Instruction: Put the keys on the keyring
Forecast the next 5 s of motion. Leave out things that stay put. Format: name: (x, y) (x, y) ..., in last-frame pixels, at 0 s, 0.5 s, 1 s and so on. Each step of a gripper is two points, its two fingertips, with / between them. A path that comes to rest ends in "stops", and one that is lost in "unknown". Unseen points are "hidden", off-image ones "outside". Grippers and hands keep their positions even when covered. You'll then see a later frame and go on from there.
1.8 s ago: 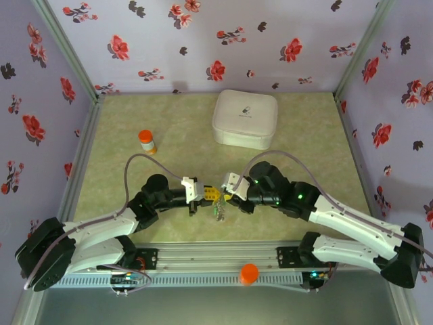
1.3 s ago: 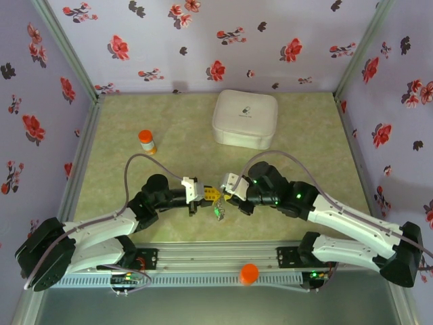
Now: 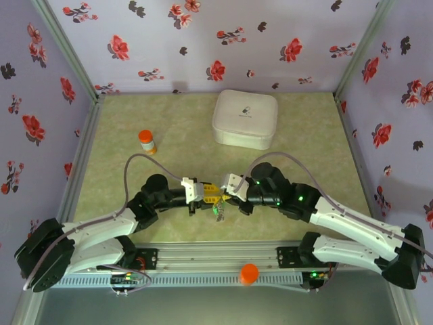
metal keyring plate with rings: (221, 201) (221, 201) (221, 202) (221, 201) (222, 201) (220, 200) (216, 201) (219, 200) (223, 196) stops
key with green tag: (215, 211) (215, 211) (216, 212) (217, 211) (219, 211) (219, 211) (215, 212) (218, 211) (220, 206) stops
robot's left gripper: (220, 192)/(221, 198) (219, 197)/(220, 199) (220, 197)/(220, 197) (220, 195)/(220, 196) (221, 195)/(221, 196) (221, 196)/(221, 196) (221, 196)/(221, 196) (223, 194)/(223, 195) (226, 191)/(226, 191) (223, 186)/(224, 186) (223, 187)/(224, 187)
robot's right gripper: (224, 195)/(224, 194) (222, 198)/(222, 197) (227, 200)/(228, 193) (227, 201)/(229, 195) (227, 196)/(228, 195) (225, 197)/(225, 196) (225, 197)/(225, 196) (225, 196)/(227, 192) (225, 194)/(226, 191) (229, 195)/(233, 187) (229, 192)/(231, 186)

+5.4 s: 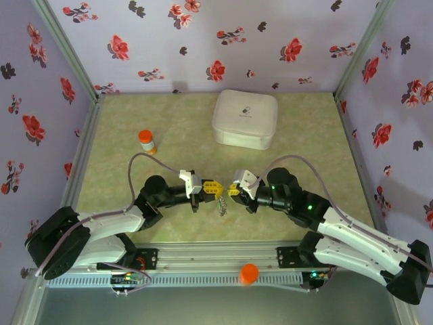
metal keyring plate with rings: (222, 196) (221, 196) (222, 196) (222, 196) (220, 196) (221, 195) (223, 195) (224, 197) (205, 194) (184, 183) (197, 184)
key with green tag: (220, 205) (218, 207) (216, 207) (216, 206) (216, 206) (218, 205) (222, 205) (222, 206) (204, 205) (174, 192) (202, 187)
robot's left gripper: (224, 188)/(224, 189) (224, 190)/(224, 191) (223, 190)/(224, 191) (223, 189)/(223, 190) (223, 189)/(223, 189) (222, 188)/(222, 189) (219, 188)/(219, 188) (216, 180)/(221, 194) (157, 146)/(185, 159) (130, 149)/(161, 152) (125, 155)/(154, 156)
robot's right gripper: (228, 191)/(229, 189) (225, 192)/(225, 191) (228, 193)/(231, 187) (225, 199)/(228, 192) (223, 196)/(224, 191) (225, 192)/(225, 191) (227, 188)/(227, 187) (229, 187)/(230, 186) (209, 185)/(209, 185) (197, 176)/(197, 176) (236, 183)/(236, 182)

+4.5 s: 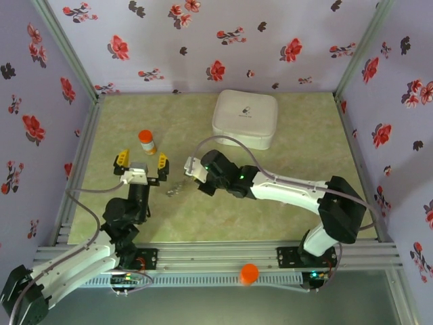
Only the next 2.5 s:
metal keyring plate with rings: (184, 183) (197, 184) (210, 186) stops
key with green tag: (174, 192) (202, 187) (230, 181) (237, 180) stops
robot's left gripper: (130, 149)/(161, 152) (125, 155)/(154, 156) (115, 158)/(143, 157) (111, 163)/(136, 160) (117, 160)/(142, 158) (115, 158)/(139, 155)
robot's right gripper: (198, 176)/(198, 176) (236, 183)/(237, 182) (253, 181)/(258, 169) (288, 163)/(303, 162) (292, 150)/(308, 152) (296, 148)/(312, 151)

